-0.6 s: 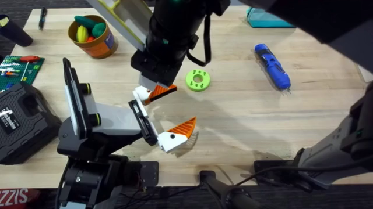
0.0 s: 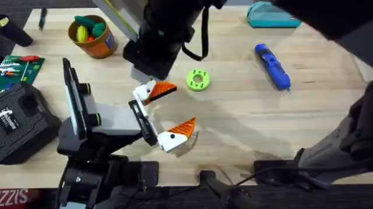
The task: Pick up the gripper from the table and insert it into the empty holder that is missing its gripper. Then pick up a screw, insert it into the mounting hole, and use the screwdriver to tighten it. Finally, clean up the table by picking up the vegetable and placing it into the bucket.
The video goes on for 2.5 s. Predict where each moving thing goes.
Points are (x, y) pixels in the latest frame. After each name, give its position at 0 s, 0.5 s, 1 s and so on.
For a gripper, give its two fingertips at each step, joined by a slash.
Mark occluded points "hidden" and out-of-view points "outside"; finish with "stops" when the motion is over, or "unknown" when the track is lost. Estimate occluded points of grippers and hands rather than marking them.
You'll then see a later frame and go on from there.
right gripper: (143, 82)/(132, 75) (143, 88)/(132, 81) (145, 92)/(134, 85) (143, 97)/(132, 89) (140, 103)/(130, 94) (138, 106)/(128, 97)

